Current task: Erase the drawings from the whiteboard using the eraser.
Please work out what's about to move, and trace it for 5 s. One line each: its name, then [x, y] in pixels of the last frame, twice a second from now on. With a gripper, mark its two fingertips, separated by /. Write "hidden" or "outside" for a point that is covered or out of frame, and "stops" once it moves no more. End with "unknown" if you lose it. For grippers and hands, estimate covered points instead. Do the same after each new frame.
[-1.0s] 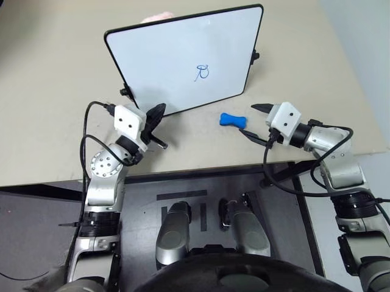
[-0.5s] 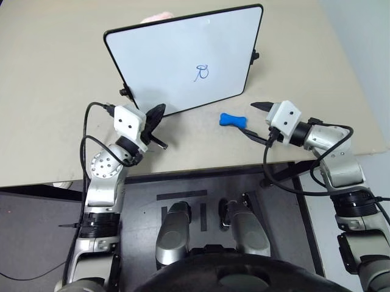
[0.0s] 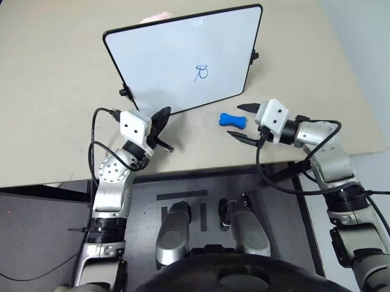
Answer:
blue bone-shaped eraser: [233, 120] [233, 120] [233, 120] [232, 122] [232, 121] [232, 120] [232, 120] [232, 120] [226, 98] [214, 71] [209, 72]
right gripper: [236, 106]/[227, 131] [236, 106]/[227, 128] [232, 109]/[224, 129] [230, 115]/[230, 119] [233, 107]/[229, 120] [233, 113]/[227, 126] [232, 114]/[227, 128] [232, 114]/[226, 127] [226, 94]/[223, 102] [213, 65]/[211, 74] [208, 66]/[207, 76]

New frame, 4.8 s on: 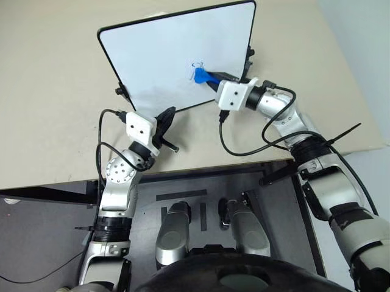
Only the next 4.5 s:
blue bone-shaped eraser: [208, 78] [211, 63] [211, 90] [209, 77] [207, 64] [202, 61] [198, 69] [196, 80] [205, 102] [232, 129]
right gripper: [207, 72]/[206, 81] [210, 57]/[208, 68] [210, 84]/[208, 92] [208, 70]/[207, 80] [206, 56]/[205, 68] [202, 54]/[200, 66] [197, 61]/[196, 73] [194, 73]/[194, 85] [202, 97]/[202, 106] [230, 122]/[228, 136]

